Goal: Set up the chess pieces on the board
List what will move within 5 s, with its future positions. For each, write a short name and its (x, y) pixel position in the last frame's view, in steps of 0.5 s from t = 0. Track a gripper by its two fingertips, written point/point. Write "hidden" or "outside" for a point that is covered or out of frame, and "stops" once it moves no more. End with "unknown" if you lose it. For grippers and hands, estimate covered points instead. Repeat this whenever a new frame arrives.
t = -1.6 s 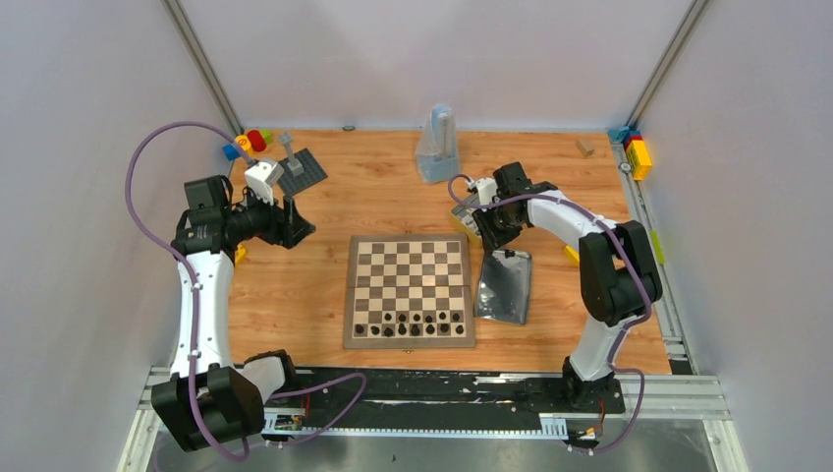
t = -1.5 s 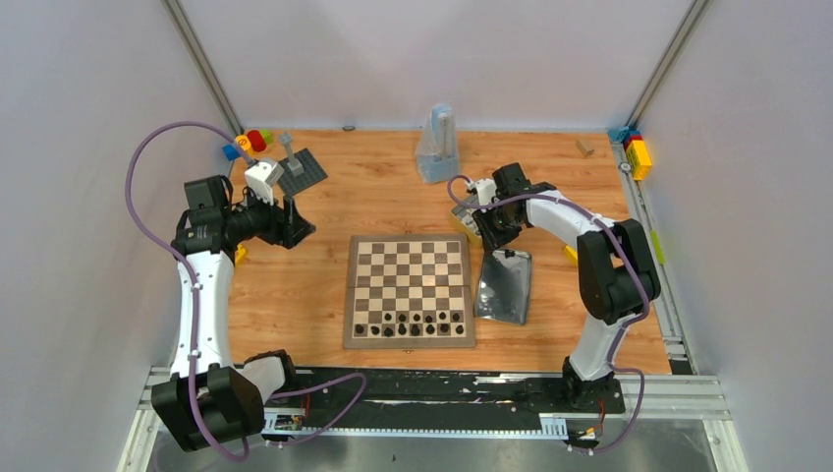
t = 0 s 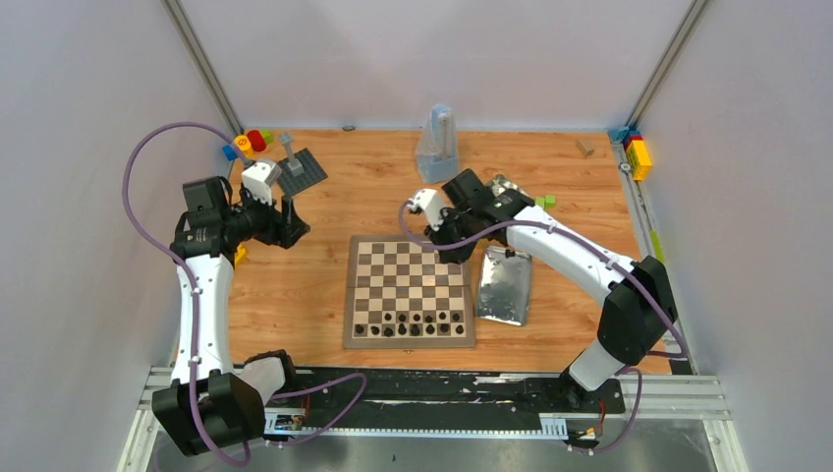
robot's left gripper: (284, 217)/(308, 226) (268, 220)/(296, 226) (258, 223)/(287, 227) (259, 223)/(288, 227) (259, 223)/(289, 227) (260, 223)/(289, 227) (260, 222)/(289, 227) (260, 223)/(289, 227) (262, 222)/(291, 226) (271, 219)/(298, 225) (276, 218)/(302, 225)
robot's right gripper: (443, 260)/(445, 258) (386, 294)/(387, 291) (375, 314)/(375, 312) (377, 314)/(377, 312) (375, 317)/(375, 315) (376, 317)/(376, 314) (376, 319)/(376, 312) (373, 314)/(373, 305) (395, 281)/(398, 271) (491, 254)/(498, 248) (508, 250)/(515, 246)

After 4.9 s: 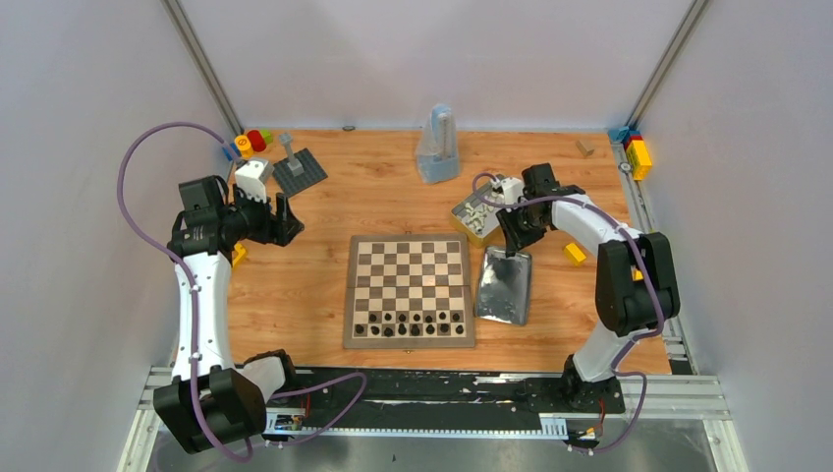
robot's right gripper: (508, 250)/(515, 246) (506, 253)/(514, 249) (507, 253)/(514, 249) (508, 253)/(515, 249) (510, 258)/(521, 253) (506, 256)/(516, 251) (497, 253)/(505, 249) (492, 251)/(498, 248) (491, 254)/(498, 249) (490, 253)/(498, 248) (483, 252)/(489, 247)

